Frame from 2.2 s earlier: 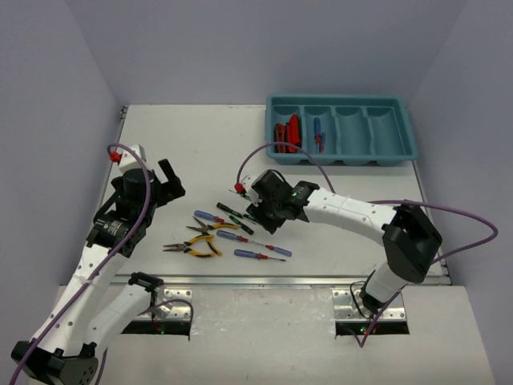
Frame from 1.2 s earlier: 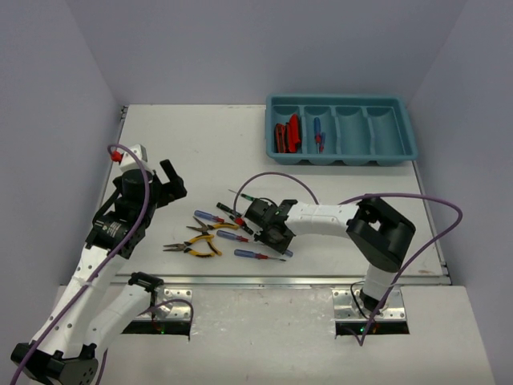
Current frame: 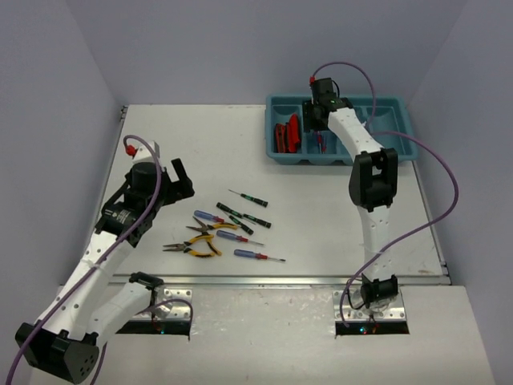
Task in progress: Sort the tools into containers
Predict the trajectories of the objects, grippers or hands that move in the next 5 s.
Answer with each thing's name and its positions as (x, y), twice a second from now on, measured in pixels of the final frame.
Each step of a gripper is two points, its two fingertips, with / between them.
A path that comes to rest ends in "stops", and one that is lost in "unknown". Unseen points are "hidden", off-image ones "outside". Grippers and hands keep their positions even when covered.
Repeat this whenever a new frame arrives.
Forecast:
blue and red screwdriver: (216, 219) (216, 219) (216, 219) (216, 219) (216, 219) (216, 218) (216, 218) (223, 211) (235, 199) (248, 194) (271, 182)
robot's left gripper: (159, 189)/(188, 183) (178, 193)/(204, 184) (178, 199)/(201, 184) (179, 211)/(199, 191) (197, 215)/(208, 201) (201, 218)/(210, 207) (205, 218)/(210, 212) (207, 215)/(209, 213) (210, 183)/(212, 181) (254, 182)/(255, 182) (243, 181)/(260, 180)
robot's right gripper: (310, 128)/(325, 127) (310, 139)/(334, 138) (307, 183)/(330, 182) (308, 183)/(331, 182) (310, 183)/(333, 181) (310, 184)/(333, 182) (311, 183)/(335, 181) (311, 184)/(334, 182) (279, 195)/(297, 188) (248, 207)/(256, 203) (252, 204)/(253, 204)

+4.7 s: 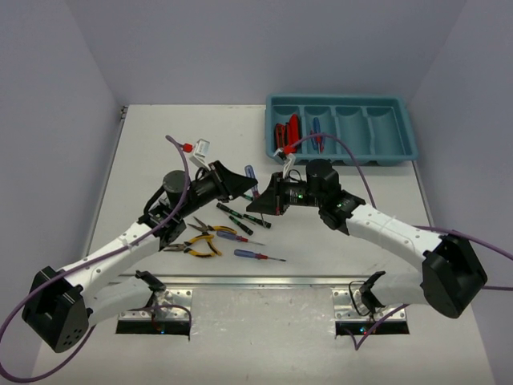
blue and red screwdriver: (255, 192) (286, 172) (312, 139) (318, 138) stops
blue and red screwdriver: (259, 256) (259, 256) (259, 256) (259, 256) (259, 256) (259, 256) (258, 258) (270, 229) (304, 140) (315, 129) (313, 140)
robot's left gripper: (253, 181)/(255, 181) (223, 173)/(246, 165) (187, 188)/(217, 186) (183, 200)/(212, 200) (156, 197)/(186, 188) (139, 198)/(168, 185) (143, 198)/(171, 186) (144, 198)/(172, 186) (145, 198)/(174, 187) (152, 199)/(181, 188) (196, 216)/(223, 204)
robot's right gripper: (248, 208)/(248, 208) (266, 193)/(267, 193) (319, 135)/(321, 135) (313, 130)/(330, 130) (273, 169)/(285, 162) (241, 242)/(245, 234) (245, 260)/(247, 252) (248, 257)/(248, 254) (312, 121)/(315, 121) (313, 117)/(320, 116) (313, 120)/(341, 121)

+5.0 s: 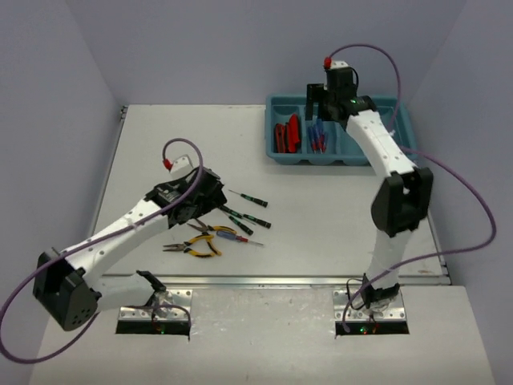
blue and red screwdriver: (240, 238) (240, 238) (240, 238) (239, 242) (237, 247) (257, 215) (277, 188) (297, 162) (309, 137) hidden (311, 133)
robot's left gripper: (190, 212)/(217, 200) (218, 228)/(233, 218) (228, 235)/(237, 229) (229, 241)/(236, 237) (230, 246)/(232, 244) (249, 216)/(252, 215) (273, 196)/(275, 196) (229, 178)/(258, 172) (175, 196)/(207, 187) (159, 194)/(191, 185) (153, 203)/(185, 194)
robot's right gripper: (311, 113)/(337, 113) (313, 192)/(339, 194) (313, 189)/(339, 189) (313, 189)/(338, 190) (310, 191)/(335, 191) (277, 213)/(285, 204) (263, 220)/(263, 218) (277, 185)/(278, 184) (315, 125)/(323, 125) (307, 135)/(321, 134) (259, 197)/(269, 186)

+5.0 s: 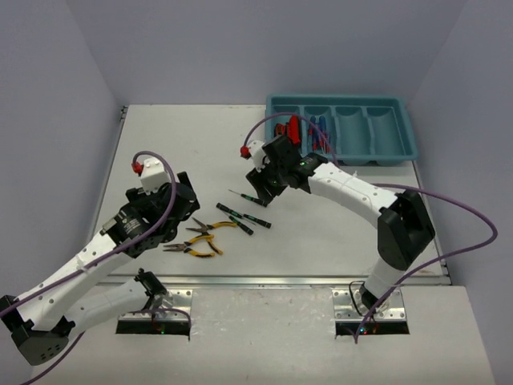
black and green precision screwdriver: (249, 198) (249, 198) (254, 190) (302, 149) (350, 127) hidden (350, 142) (351, 142) hidden hidden (351, 142)
black and green precision screwdriver: (252, 219) (252, 219) (252, 219) (252, 219) (252, 219) (252, 219) (252, 219) (254, 216) (288, 177) (333, 138) (351, 138)
robot's right gripper: (259, 197)/(269, 186) (248, 200)/(253, 191) (253, 197)/(253, 197) (302, 135)/(302, 135) (353, 127)/(355, 127) (329, 129)/(344, 125) (259, 212)/(266, 204) (263, 226)/(267, 221) (278, 211)/(279, 210) (347, 123)/(348, 123) (341, 139)/(357, 137)

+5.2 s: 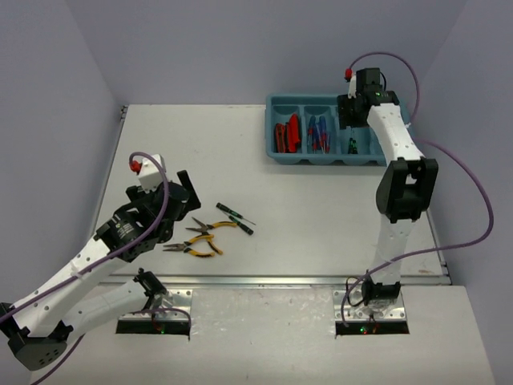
black and green precision screwdriver: (235, 213) (235, 213) (235, 213) (236, 209) (238, 206) (263, 195) (301, 172) (337, 149) (350, 143) stops
robot's left gripper: (157, 200)/(189, 192) (152, 199)/(183, 190) (151, 199)/(182, 190) (151, 199)/(183, 190) (151, 199)/(183, 190) (151, 199)/(183, 190) (153, 199)/(184, 190) (168, 201)/(198, 191) (225, 216)/(249, 204) (241, 231)/(253, 223) (246, 233)/(251, 230)
robot's right gripper: (341, 127)/(357, 125) (250, 205)/(256, 199) (227, 209)/(231, 204) (228, 207)/(231, 204) (235, 208)/(238, 203) (262, 196)/(262, 196) (357, 117)/(357, 117) (339, 129)/(362, 127) (331, 151)/(358, 155) (322, 167)/(347, 171) (319, 168)/(344, 171)

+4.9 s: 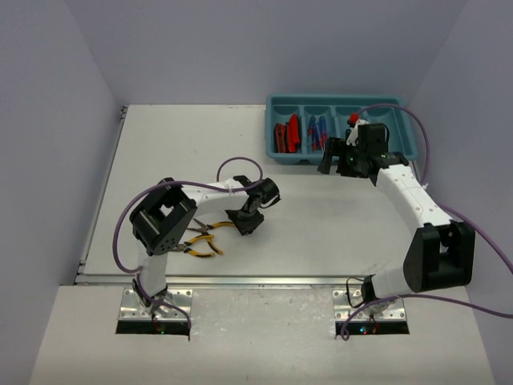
black and green precision screwdriver: hidden hidden (273, 184) (281, 186) (332, 132) (347, 138) (347, 141) hidden hidden hidden hidden
yellow and black pliers: (191, 246) (191, 246) (191, 246) (191, 246) (191, 246) (191, 246) (191, 246) (191, 246) (191, 246) (187, 241) (182, 235)
robot's left gripper: (245, 233)/(251, 229) (247, 232)/(249, 231) (272, 205)/(274, 205) (274, 209)/(278, 210) (223, 191)/(252, 188) (175, 207)/(203, 196) (169, 224)/(194, 207) (184, 254)/(203, 234) (197, 242)/(204, 231) (199, 244)/(200, 242) (194, 241)/(195, 240)
robot's right gripper: (319, 168)/(344, 172) (310, 169)/(332, 171) (263, 195)/(271, 195) (263, 191)/(264, 191) (317, 128)/(318, 129) (345, 126)/(356, 127) (339, 118)/(365, 121) (295, 164)/(320, 161) (296, 166)/(320, 163) (295, 169)/(319, 166) (292, 169)/(315, 166)

